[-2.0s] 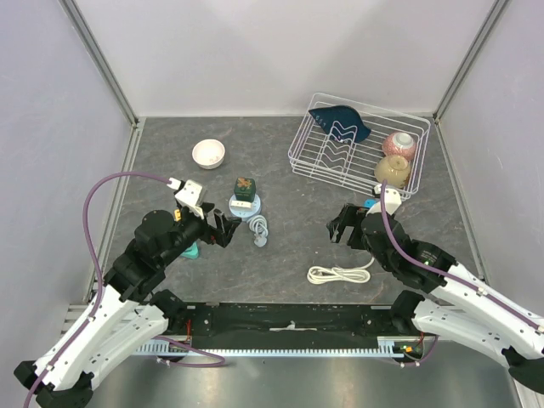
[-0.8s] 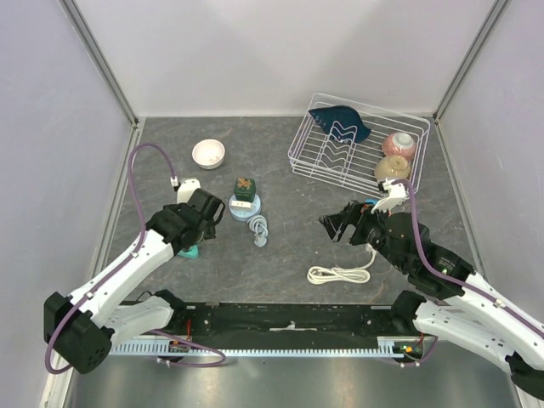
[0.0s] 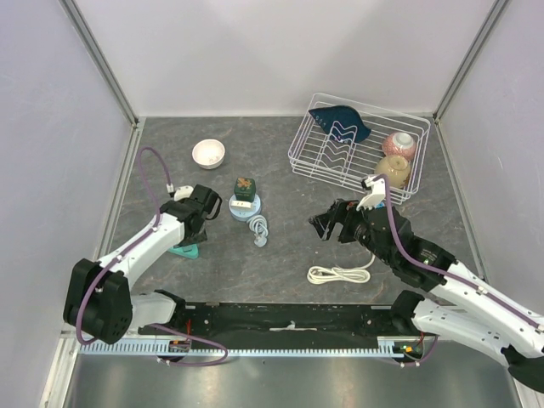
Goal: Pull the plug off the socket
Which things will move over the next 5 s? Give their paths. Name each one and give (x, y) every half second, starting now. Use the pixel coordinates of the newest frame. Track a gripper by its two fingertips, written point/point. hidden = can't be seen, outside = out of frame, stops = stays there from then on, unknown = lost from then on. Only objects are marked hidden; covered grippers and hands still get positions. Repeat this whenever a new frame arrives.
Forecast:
teal triangular power strip: (184, 240) (193, 237) (208, 235) (210, 235) (211, 234) (212, 234) (219, 236) (224, 240) (222, 245) (221, 246) (217, 246)
small yellow plug: hidden hidden (203, 214) (205, 216) (204, 217) (204, 218) (214, 220) (220, 224) (218, 230) (216, 232) hidden
robot's left gripper: (179, 243)/(193, 239) (191, 237)/(197, 235) (203, 241)/(209, 239) (208, 242)/(214, 240) (207, 242)/(213, 240) (204, 244)/(210, 242) (200, 237)/(206, 234) (181, 227)/(186, 223) (184, 225)/(195, 216) (178, 216)/(193, 206) (193, 219)/(207, 211)
robot's right gripper: (311, 218)/(334, 215) (286, 221)/(305, 220) (233, 254)/(249, 252) (217, 254)/(226, 253) (220, 253)/(224, 253) (217, 255)/(222, 256) (225, 260)/(230, 260) (227, 268)/(232, 267) (228, 273)/(232, 271) (228, 273)/(232, 272) (222, 276)/(226, 275)

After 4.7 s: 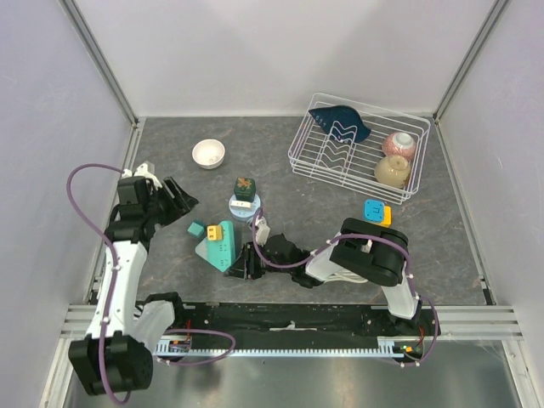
small yellow plug: (214, 233) hidden hidden hidden (207, 226) (206, 226) (207, 227) (209, 231) (209, 233) (207, 233) (203, 227)
robot's left gripper: (181, 210)/(196, 201) (198, 222)/(212, 215) (198, 231)/(214, 225) (200, 233)/(214, 229) (206, 231)/(212, 229) (205, 232)/(211, 230) (205, 232)/(211, 230) (206, 235)/(213, 234) (206, 236)/(213, 235) (208, 238)/(215, 236) (203, 230)/(210, 229)

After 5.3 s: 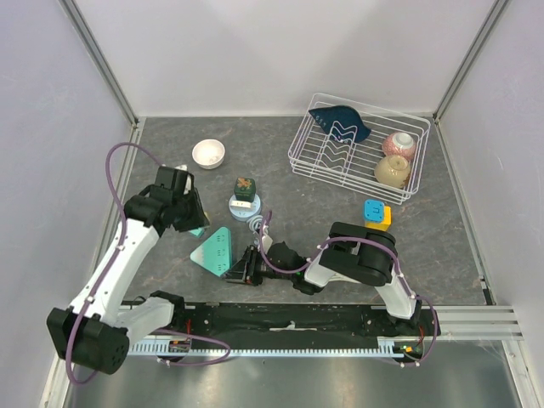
small yellow plug: (201, 219) (185, 203) (178, 202) (182, 218) stops
robot's left gripper: (200, 224)/(206, 222) (183, 205)/(189, 202) (179, 206)/(183, 202) (176, 223)/(190, 210) (185, 200)/(202, 193) (222, 178)/(246, 180) (233, 174)/(255, 177) (235, 175)/(257, 179) (239, 184)/(252, 187) (238, 186)/(252, 190) (234, 187)/(247, 190)
robot's right gripper: (223, 278)/(227, 280) (220, 280)/(231, 284) (227, 275)/(243, 275) (247, 256)/(266, 254) (277, 233)/(297, 233) (290, 230)/(311, 231) (284, 202)/(304, 204) (283, 198)/(303, 200) (281, 197)/(300, 199) (261, 199)/(276, 201) (252, 206)/(263, 209)

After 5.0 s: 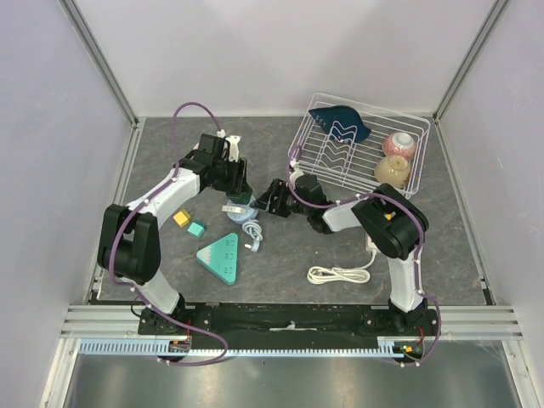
dark green cube adapter: (241, 193) (244, 191) (242, 192) (239, 192) (236, 192) (233, 192) (225, 183) (209, 185) (208, 189) (191, 191) hidden
robot's left gripper: (234, 187)/(247, 190) (237, 186)/(250, 189) (235, 187)/(248, 189) (232, 186)/(246, 187) (227, 188)/(241, 188) (224, 189)/(238, 189) (214, 177)/(229, 176) (202, 185)/(216, 181) (199, 184)/(219, 178) (211, 187)/(234, 186) (219, 206)/(241, 210)
robot's right gripper: (252, 206)/(262, 209) (251, 207)/(255, 208) (251, 207)/(254, 209) (250, 206)/(254, 208) (247, 206)/(252, 207) (246, 206)/(250, 207) (249, 203)/(254, 205) stops

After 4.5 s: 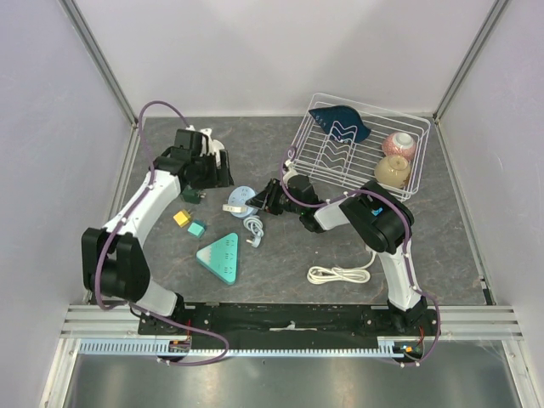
flat white plug: (234, 208) hidden hidden hidden hidden hidden hidden (238, 186) (245, 167) (255, 164) (257, 172)
robot's left gripper: (209, 185)/(232, 183) (218, 206)/(240, 210) (222, 207)/(244, 212) (228, 208)/(245, 212) (228, 208)/(245, 212) (227, 205)/(243, 209) (227, 193)/(244, 197) (221, 189)/(239, 192) (225, 163)/(244, 165) (246, 161)/(262, 161) (247, 169)/(268, 169)
robot's right gripper: (250, 203)/(254, 205) (251, 204)/(255, 205) (251, 204)/(255, 205) (251, 204)/(256, 205) (251, 204)/(256, 206) (251, 205)/(255, 206) (251, 204)/(256, 206) (252, 205)/(263, 209) (262, 191)/(282, 196) (295, 182)/(319, 186) (323, 185)/(351, 190)

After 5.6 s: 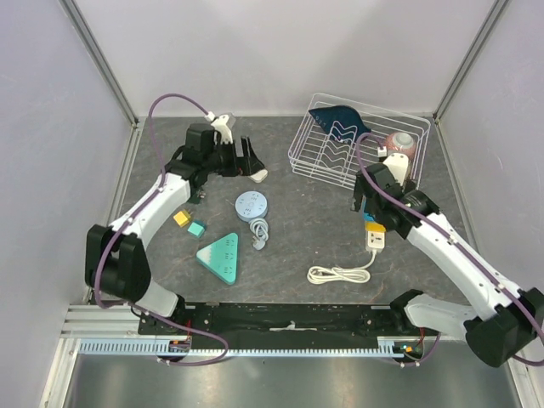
white power strip with cord: (375, 229) (375, 229) (375, 229) (377, 229) (378, 229) (378, 228) (369, 228) (361, 230) stops
large yellow cube adapter: (378, 218) (378, 218) (378, 219) (379, 219) (382, 219) (381, 219) (370, 219) stops
robot's left gripper: (241, 166)/(263, 166) (233, 187)/(255, 189) (233, 187)/(255, 189) (232, 186)/(255, 189) (231, 184)/(253, 187) (235, 187)/(255, 190) (278, 204)/(294, 209) (325, 209)/(337, 211) (339, 206)/(351, 206) (349, 209)/(359, 209) (356, 215)/(363, 215)
robot's right gripper: (362, 201)/(394, 207) (357, 206)/(385, 206) (366, 207)/(384, 206) (364, 207)/(387, 206) (368, 209)/(387, 209) (376, 204)/(382, 204) (366, 203)/(371, 204) (362, 205)/(369, 205) (366, 206)/(373, 207) stops

